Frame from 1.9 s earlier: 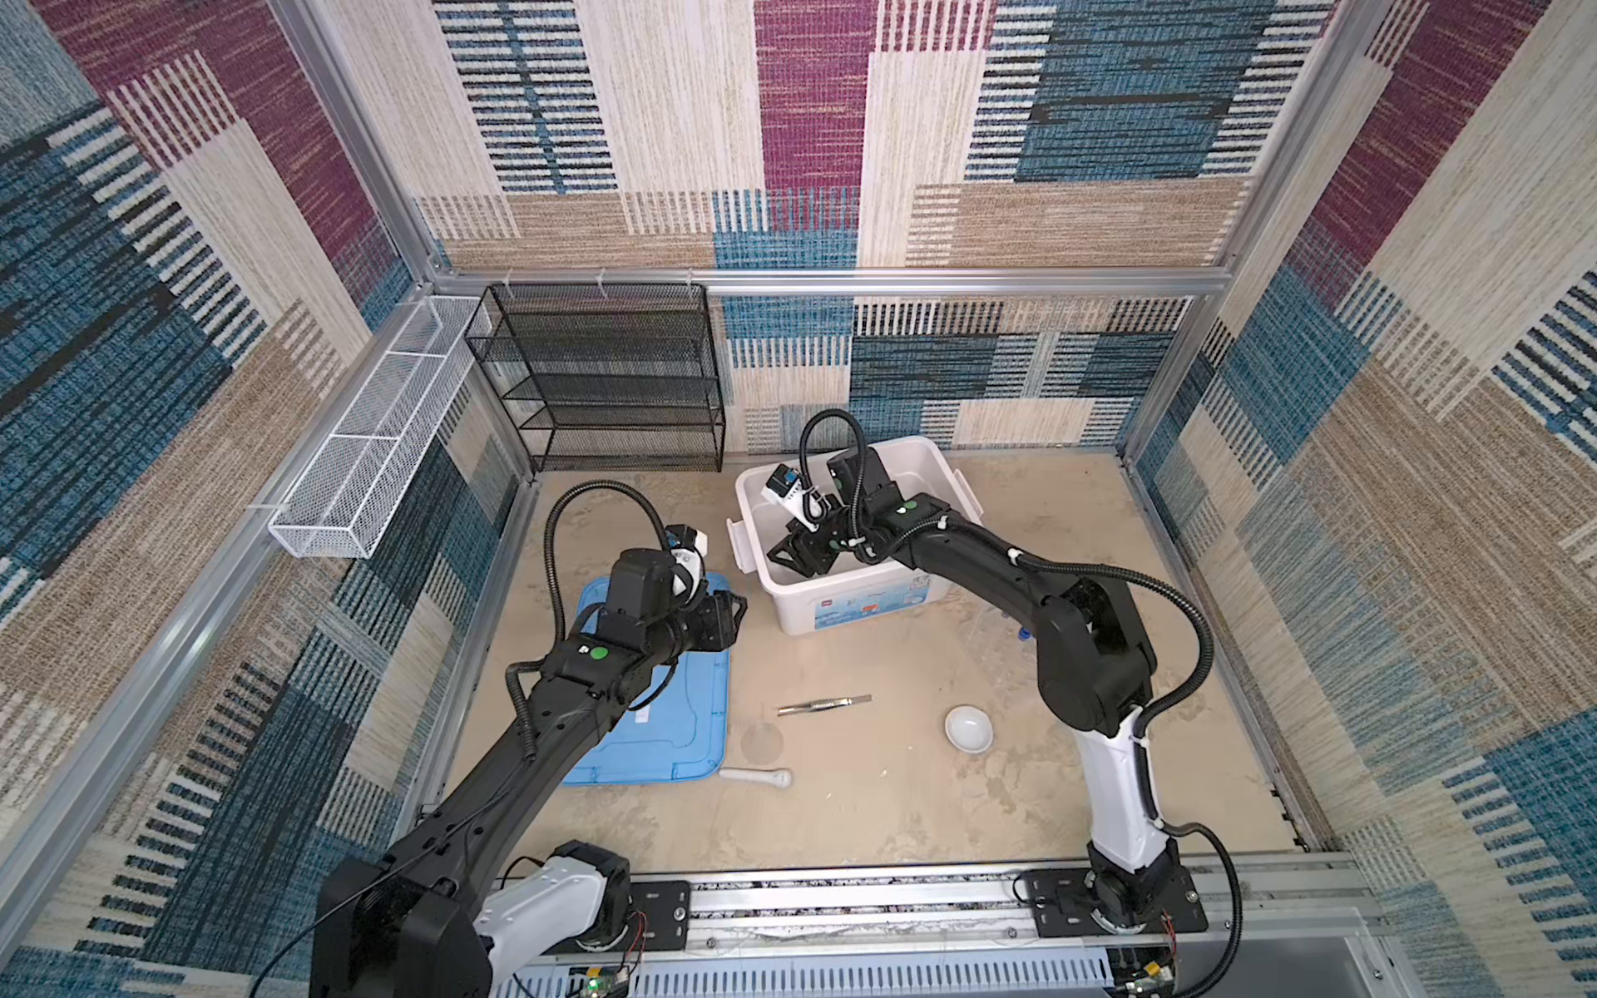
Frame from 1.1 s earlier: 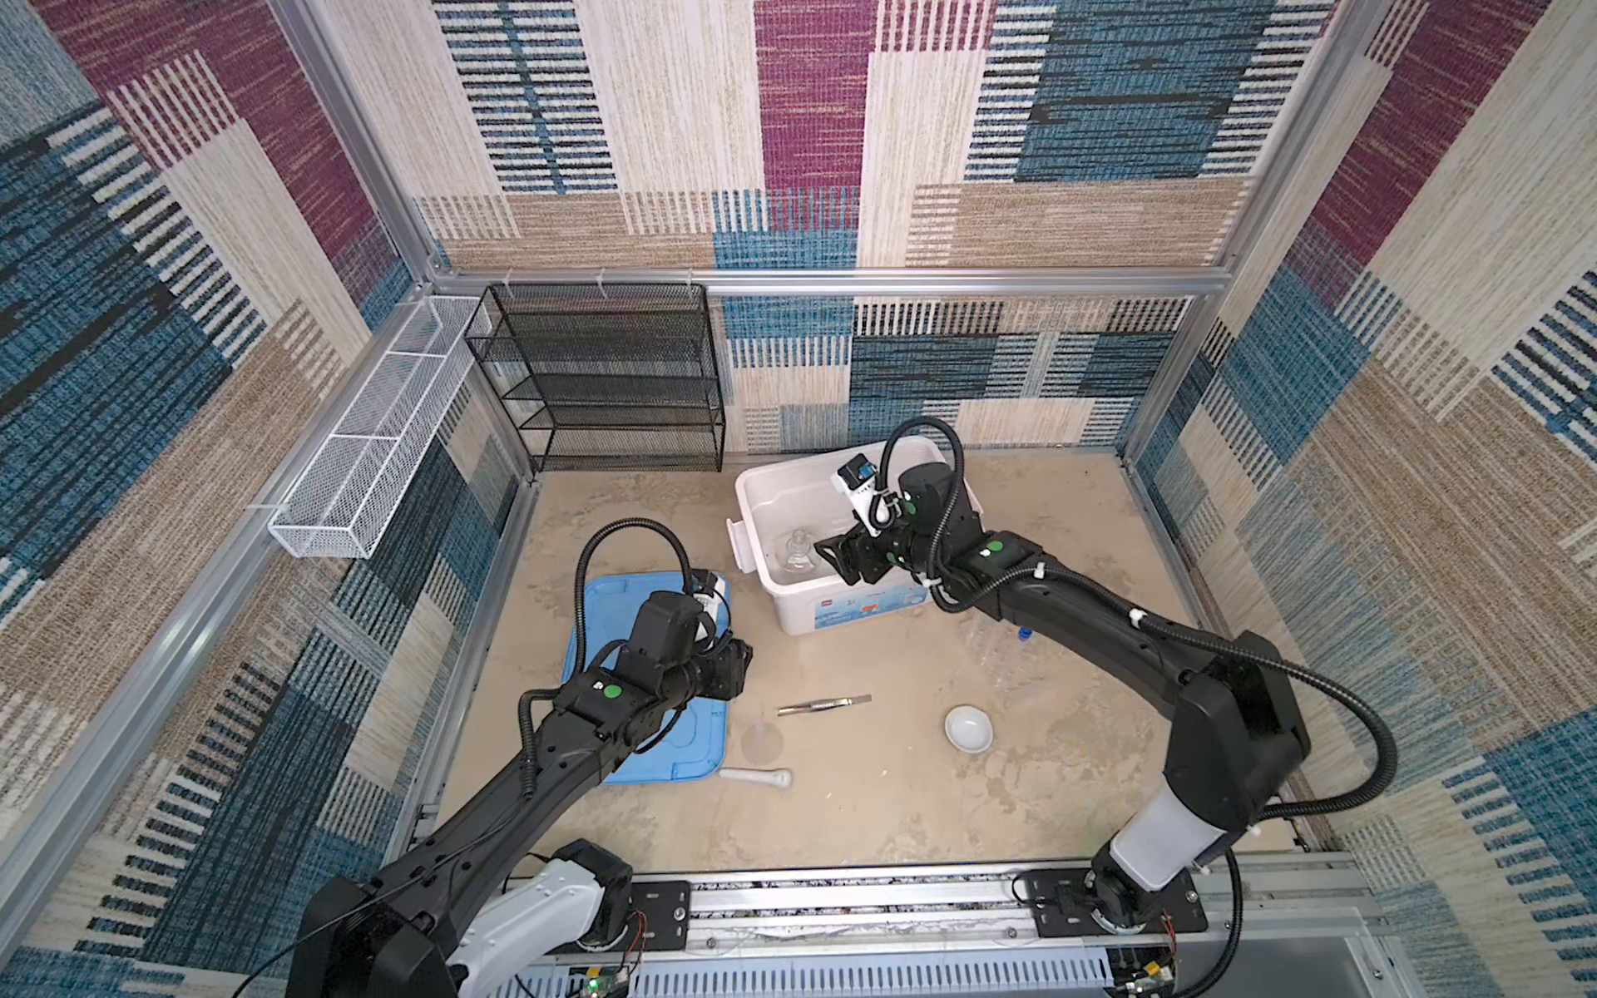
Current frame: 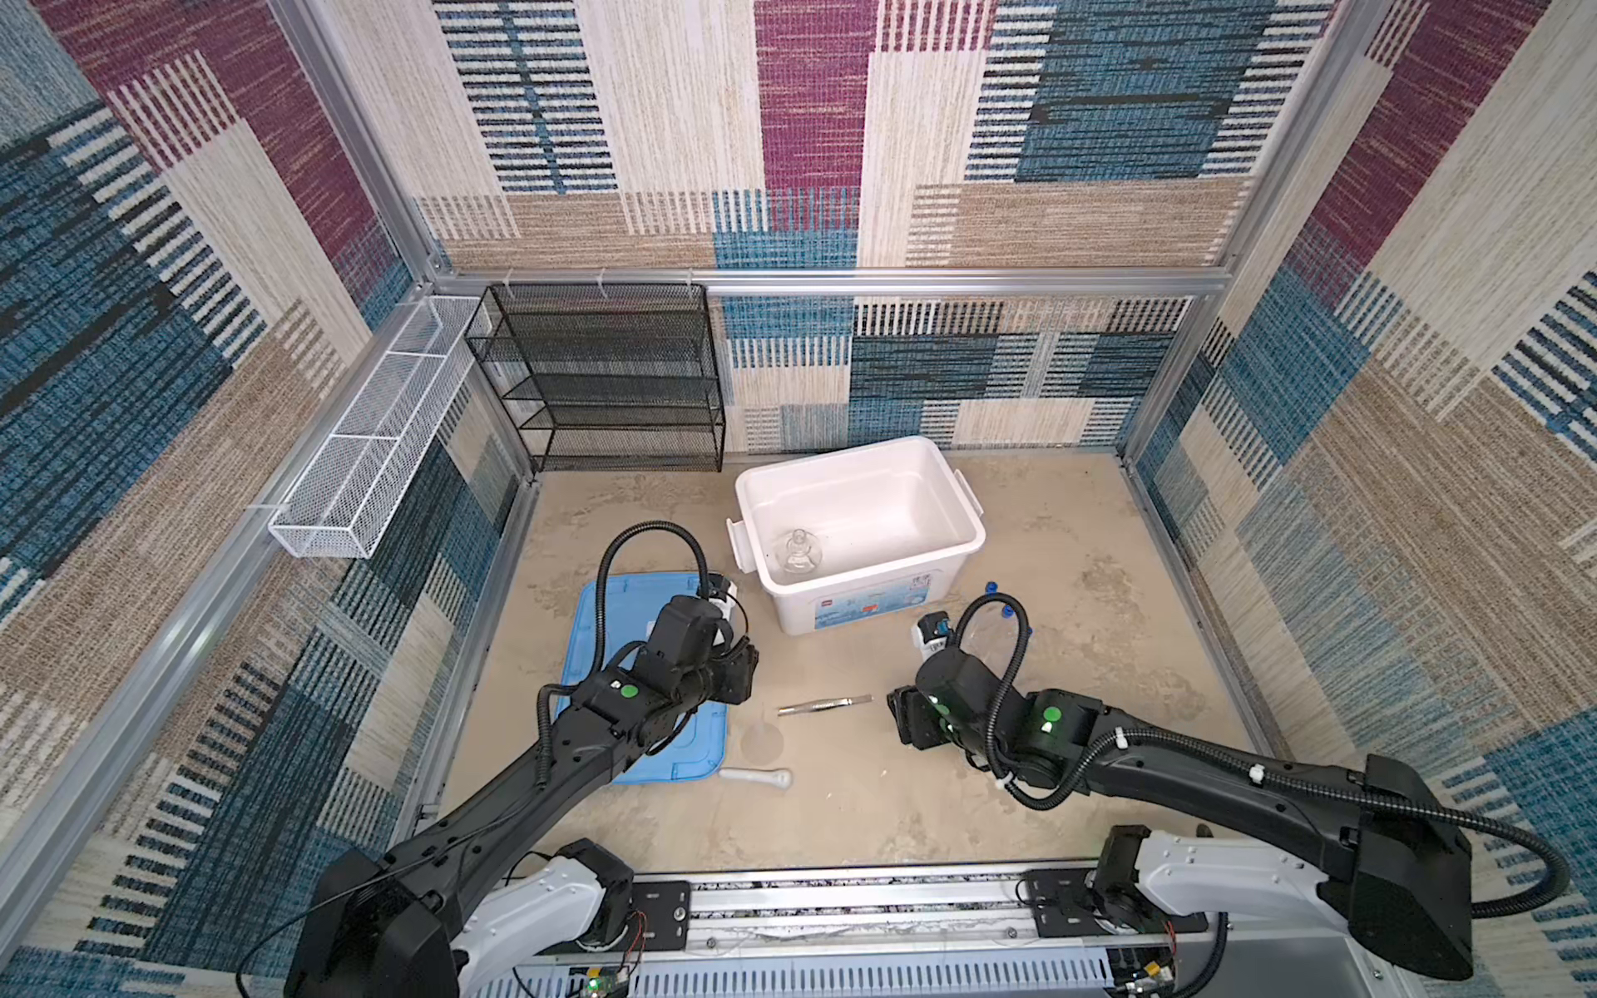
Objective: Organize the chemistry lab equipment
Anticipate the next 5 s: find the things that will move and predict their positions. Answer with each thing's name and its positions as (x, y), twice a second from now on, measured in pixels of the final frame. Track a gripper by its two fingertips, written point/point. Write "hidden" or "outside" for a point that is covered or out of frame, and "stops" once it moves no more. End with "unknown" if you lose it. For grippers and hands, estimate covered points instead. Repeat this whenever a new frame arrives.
robot's right gripper: (890, 699)/(934, 689) (922, 731)/(964, 728) (914, 742)/(957, 739) (899, 738)/(941, 730) (874, 731)/(913, 722) (893, 727)/(943, 721) (925, 739)/(992, 739) (929, 735)/(995, 736) (904, 733)/(959, 728) stops

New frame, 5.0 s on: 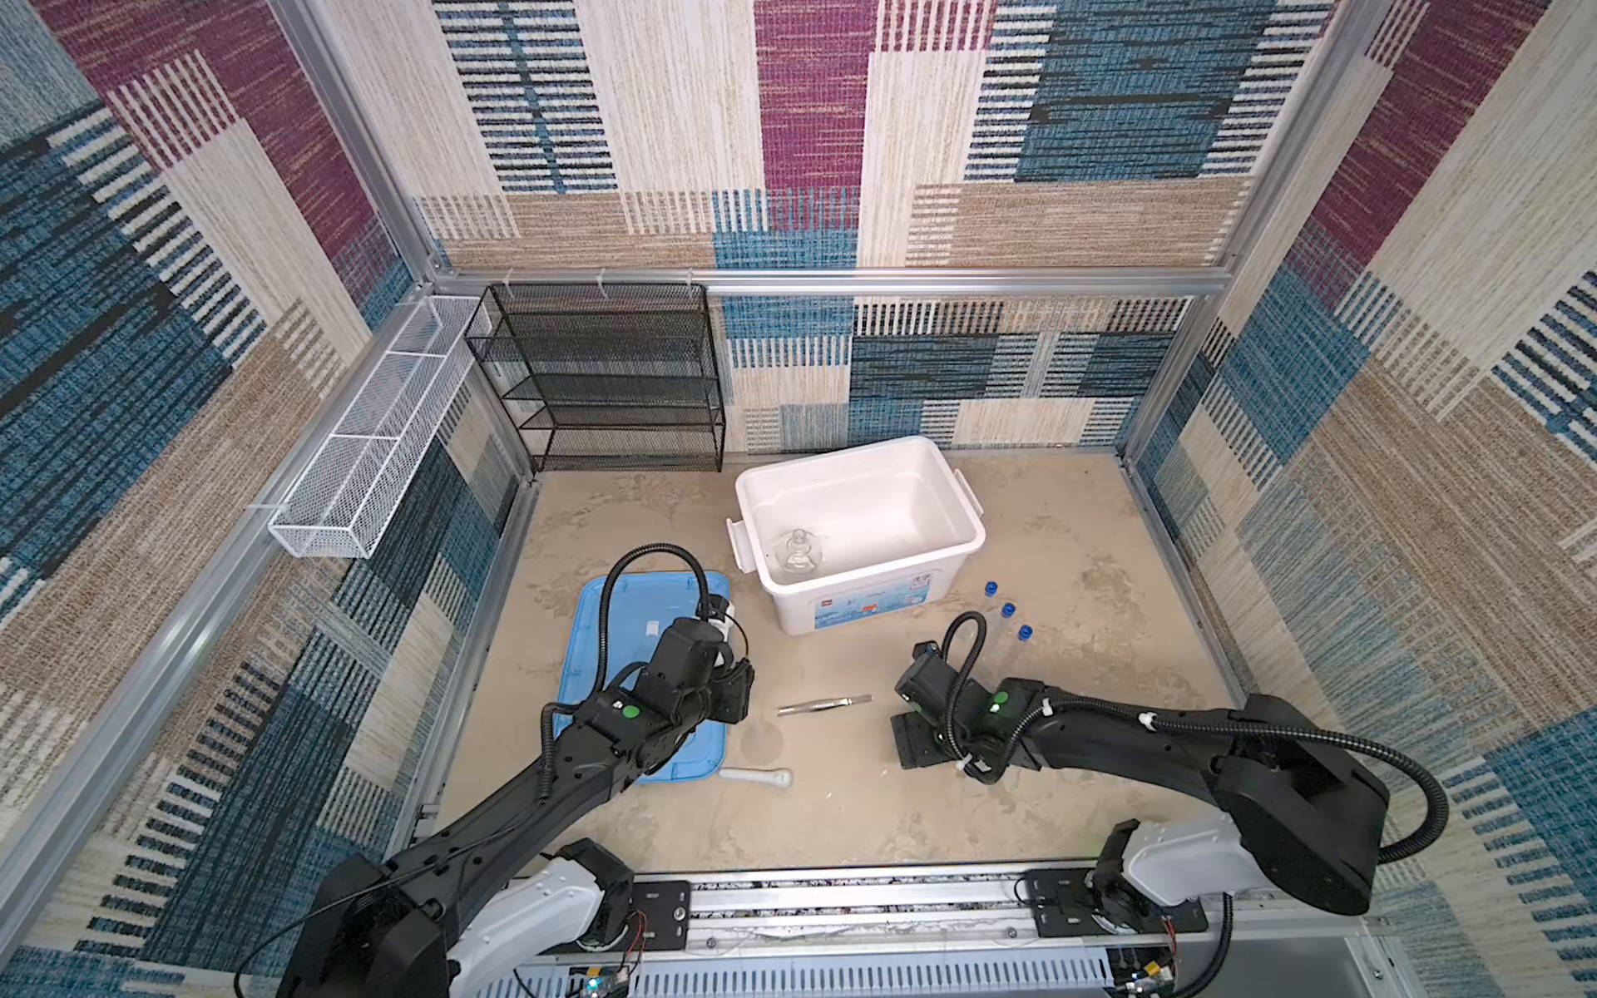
robot's right gripper: (899, 741)/(953, 729) (903, 741)/(946, 727) (904, 740)/(944, 726) (881, 700)/(921, 684) (855, 594)/(895, 575) (845, 523)/(881, 502) (820, 515)/(850, 495) (824, 536)/(852, 516) (833, 547)/(859, 526) stops

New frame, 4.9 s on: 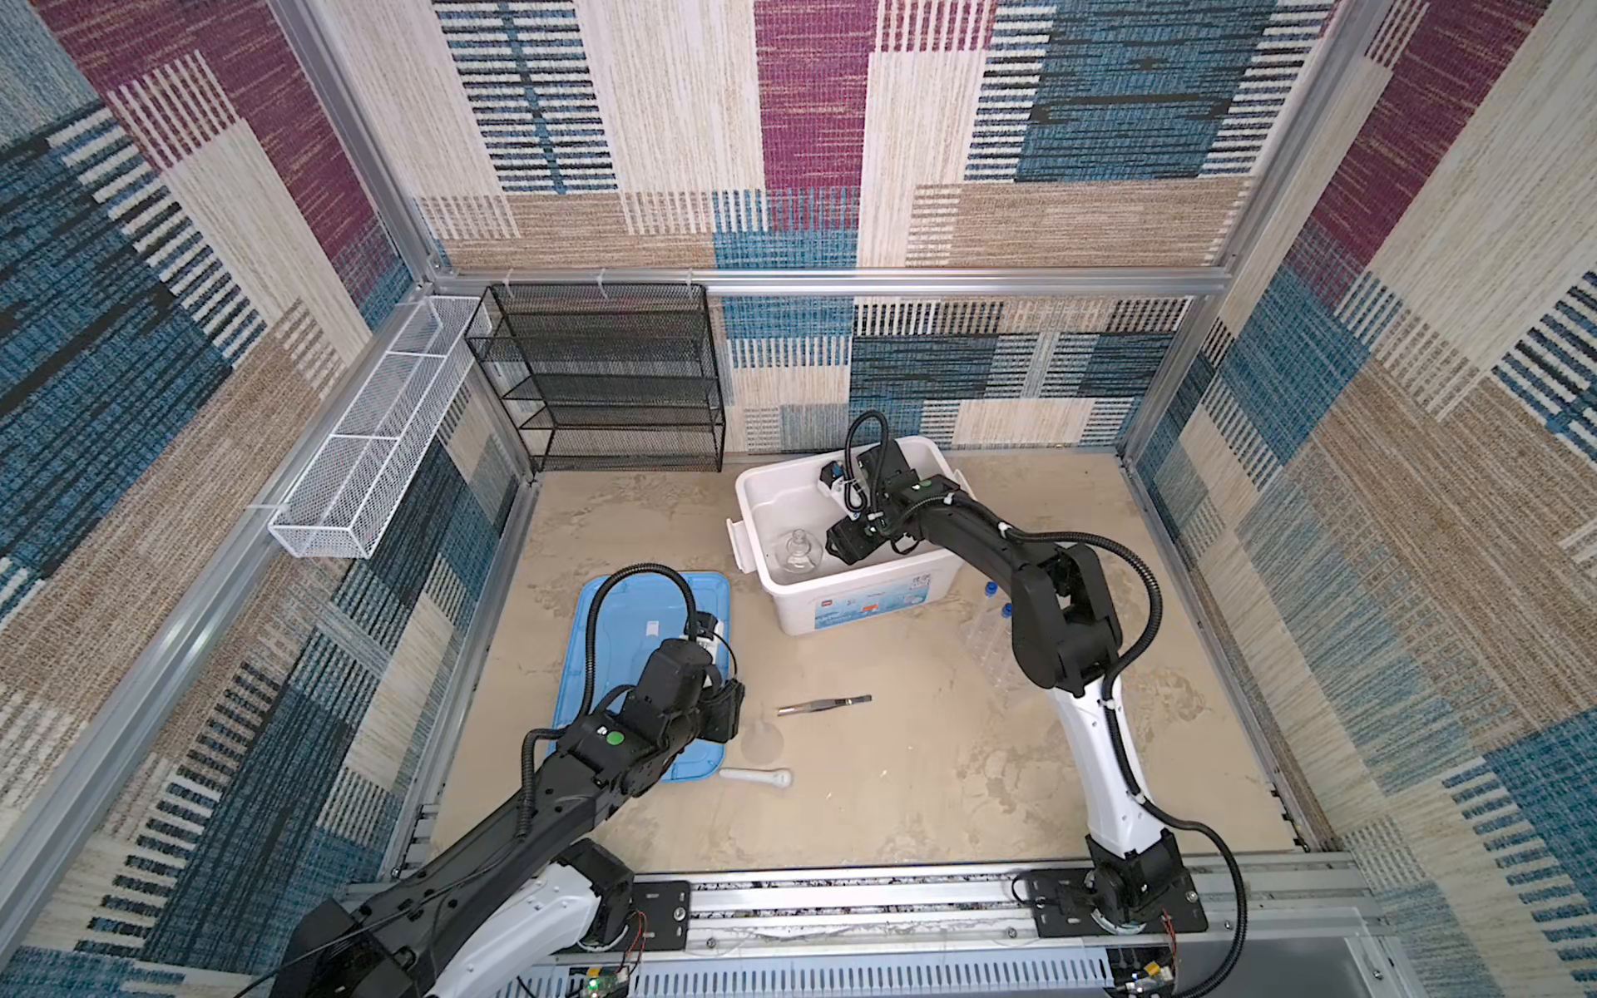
robot's left gripper: (704, 683)/(743, 690) (710, 687)/(748, 696) (731, 707)/(760, 715) (753, 720)/(772, 728) (760, 722)/(771, 726) (759, 721)/(765, 723) (757, 711)/(763, 713) (762, 702)/(768, 705) (768, 686)/(774, 688) (788, 627)/(794, 629) (829, 553)/(835, 556)
robot's right gripper: (829, 548)/(856, 528) (824, 541)/(857, 518) (829, 520)/(870, 495) (839, 510)/(888, 485) (847, 512)/(897, 488) (849, 512)/(900, 487) (855, 514)/(906, 490) (859, 514)/(910, 489) (865, 512)/(917, 488) (877, 509)/(930, 488) (894, 510)/(948, 492)

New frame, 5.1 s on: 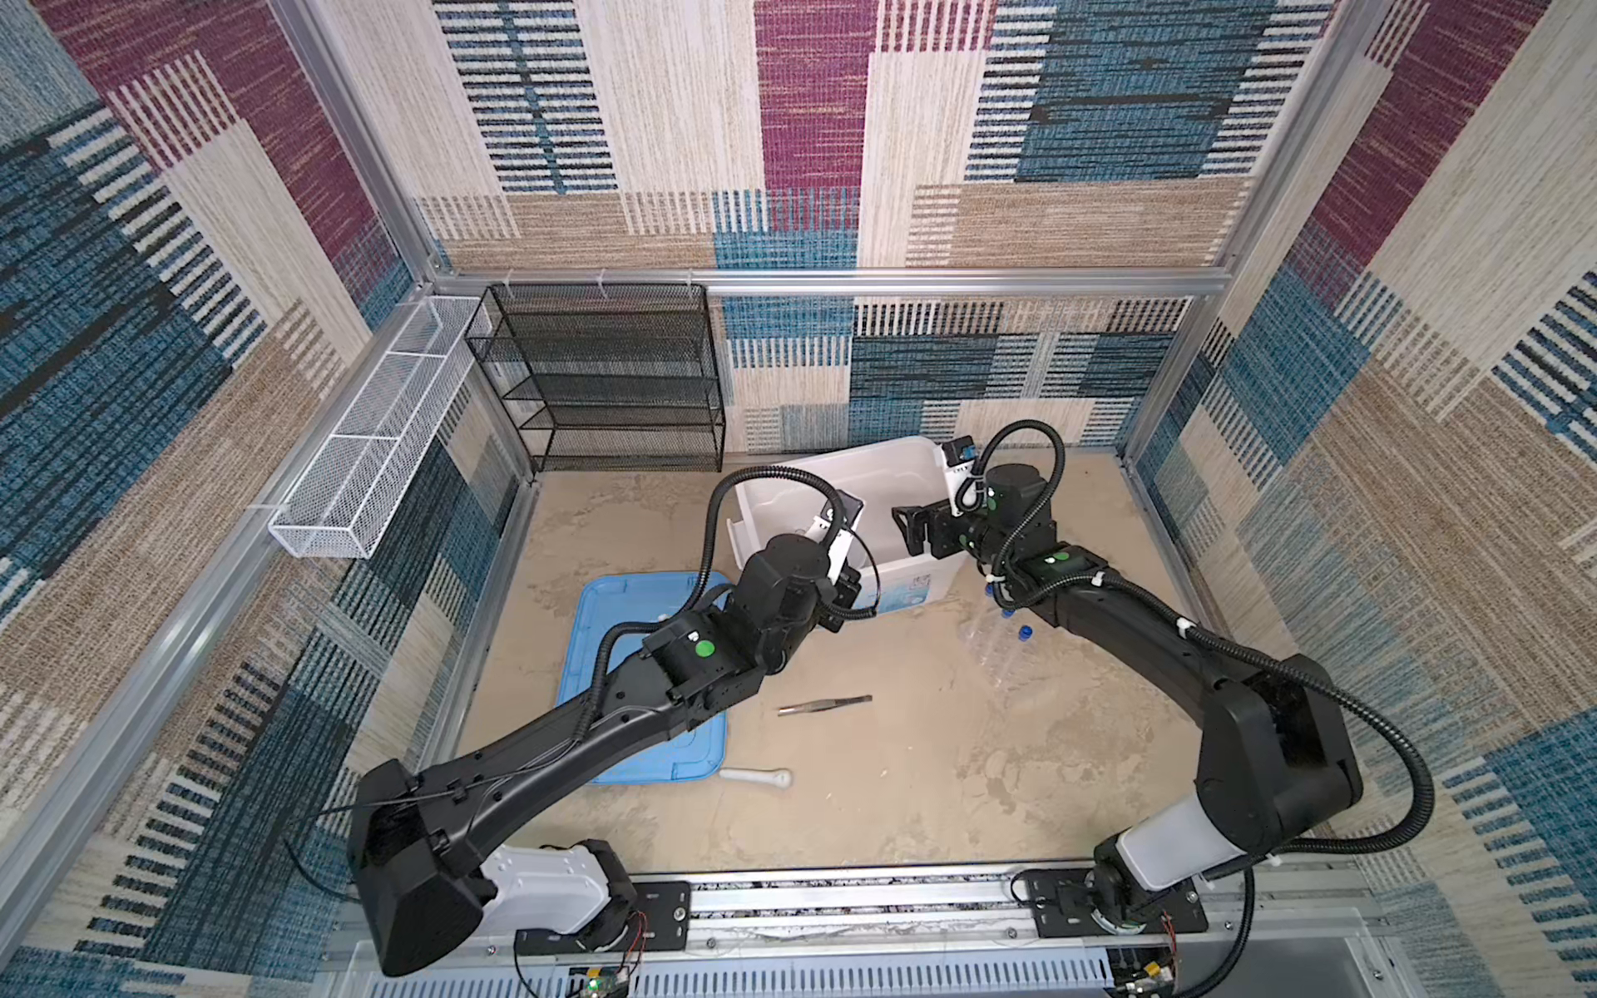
robot's left gripper: (835, 541)/(841, 544) (849, 508)/(855, 511) (873, 519)/(878, 522) (868, 533)/(873, 536) (866, 548)/(870, 551) (867, 552)/(874, 557) (856, 545)/(882, 561) (840, 505)/(887, 531) (793, 516)/(855, 541) (733, 598)/(797, 614) (710, 636)/(775, 647)
robot's right gripper: (894, 511)/(949, 493) (910, 507)/(965, 491) (928, 501)/(985, 487) (929, 500)/(986, 487) (929, 500)/(987, 487) (931, 500)/(988, 488) (928, 520)/(979, 504) (892, 575)/(932, 546) (853, 650)/(880, 609) (831, 703)/(847, 661) (823, 721)/(834, 685)

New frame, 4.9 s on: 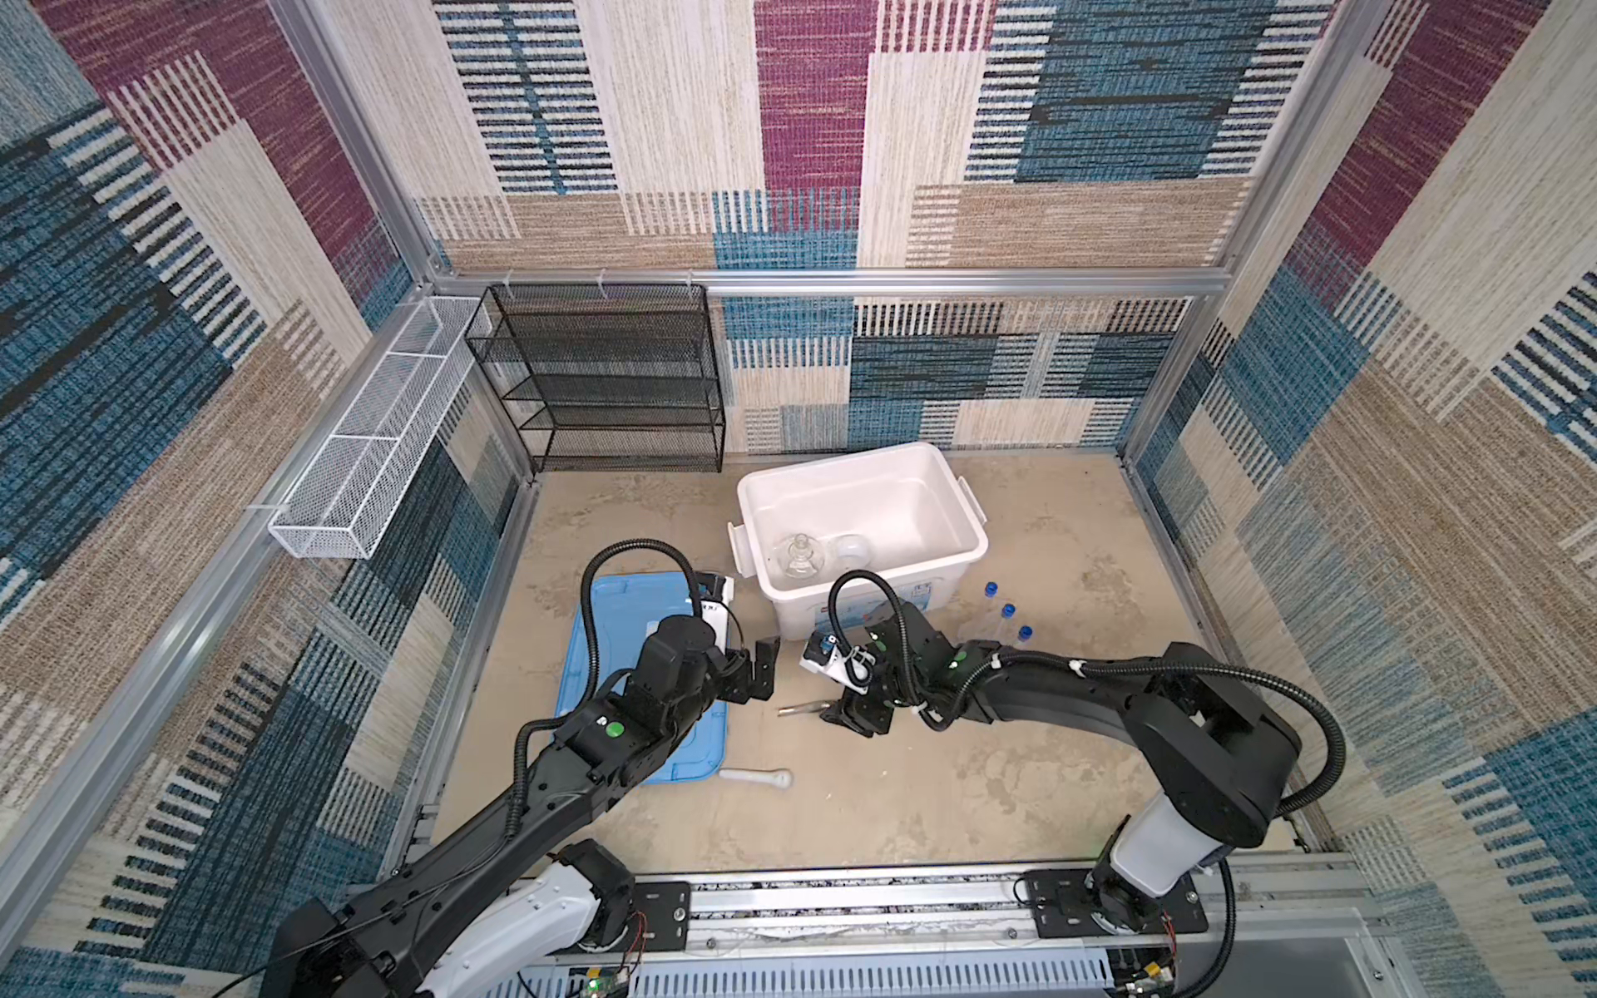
metal tweezers: (823, 704) (823, 704) (823, 701) (821, 696) (819, 660) (836, 610) (873, 555) (887, 556) (886, 561) (886, 561) hidden
robot's left gripper: (712, 629)/(777, 640) (704, 655)/(768, 662) (704, 659)/(767, 664) (703, 663)/(767, 667) (700, 670)/(764, 675) (703, 677)/(767, 682) (706, 689)/(769, 694) (709, 697)/(773, 706) (714, 709)/(775, 719) (736, 747)/(778, 758) (682, 729)/(749, 726)
robot's right gripper: (823, 717)/(835, 680) (828, 726)/(837, 695) (826, 713)/(831, 697) (826, 703)/(828, 695) (822, 681)/(825, 673) (837, 610)/(841, 603) (878, 500)/(886, 494) (899, 494)/(907, 490) (882, 512)/(912, 496) (883, 504)/(928, 482) (844, 570)/(878, 536)

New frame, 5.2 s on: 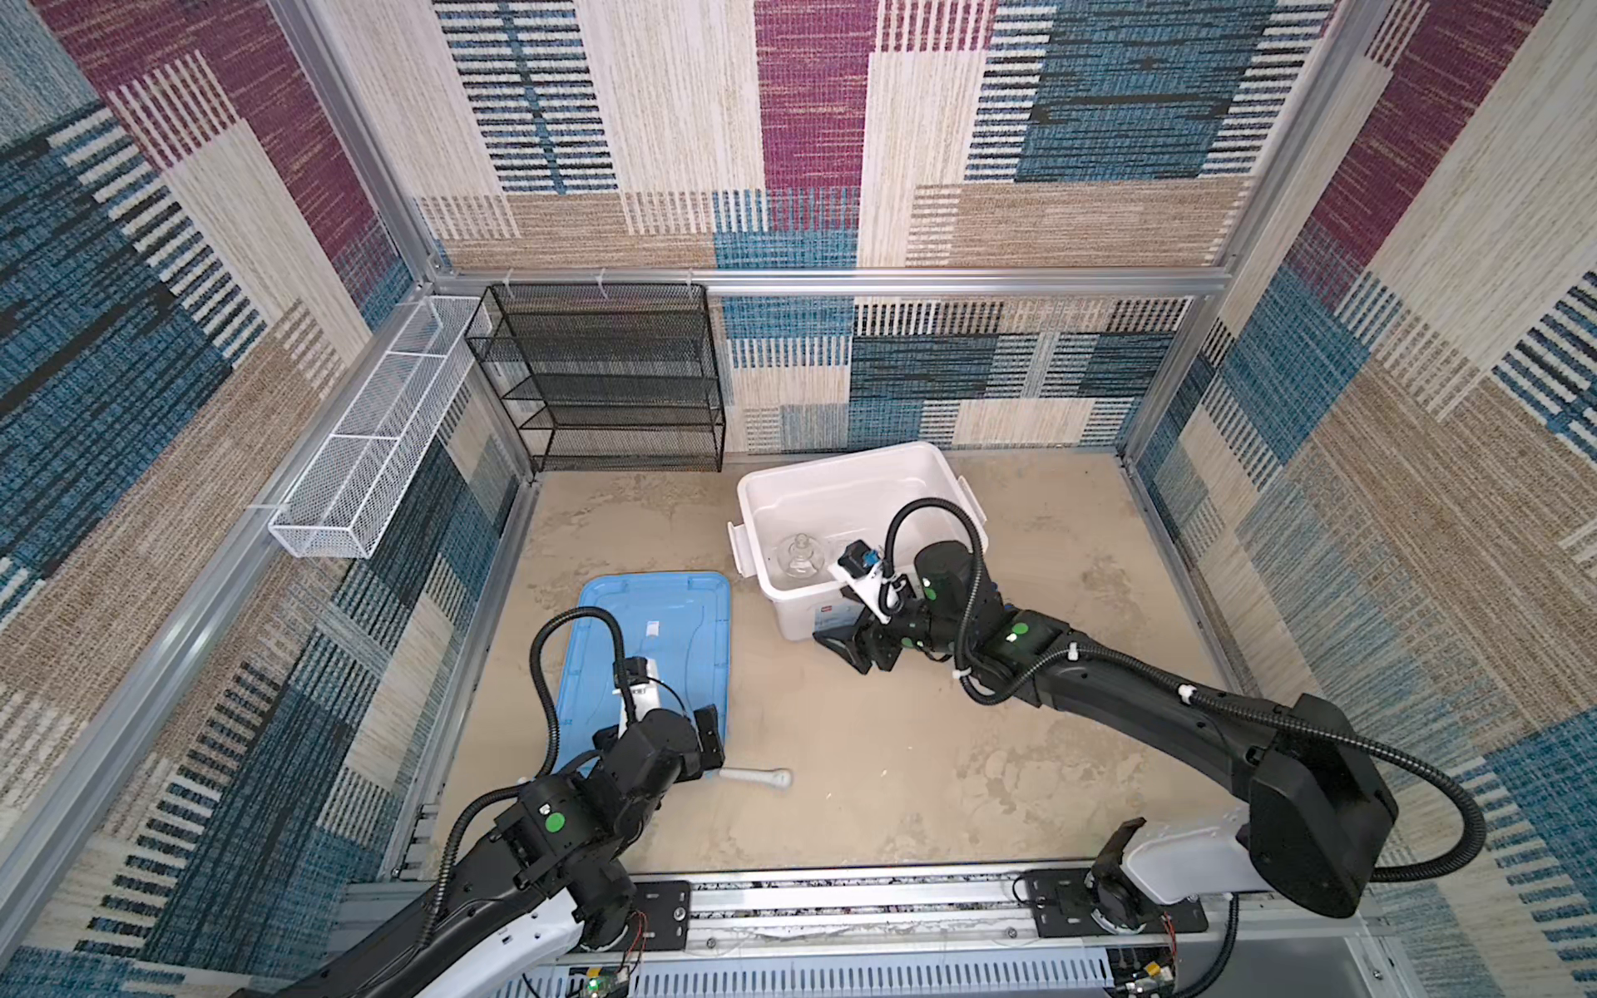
white pestle: (756, 776) (756, 776) (756, 776) (756, 776) (770, 761) (803, 724) (851, 573) (893, 508) (902, 516) (895, 528) (894, 535)
robot's left gripper: (645, 723)/(713, 710) (601, 739)/(665, 706) (612, 737)/(673, 705) (626, 727)/(689, 700) (628, 726)/(690, 699) (632, 728)/(694, 703) (641, 726)/(703, 703) (649, 724)/(709, 702) stops
robot's right gripper: (815, 637)/(841, 594) (742, 785)/(750, 733) (752, 806)/(757, 759) (757, 777)/(758, 764) (774, 763)/(775, 751) (800, 726)/(804, 715) (840, 553)/(847, 543) (897, 500)/(906, 494) (892, 518)/(900, 513) (889, 532)/(897, 527) (888, 543)/(895, 539)

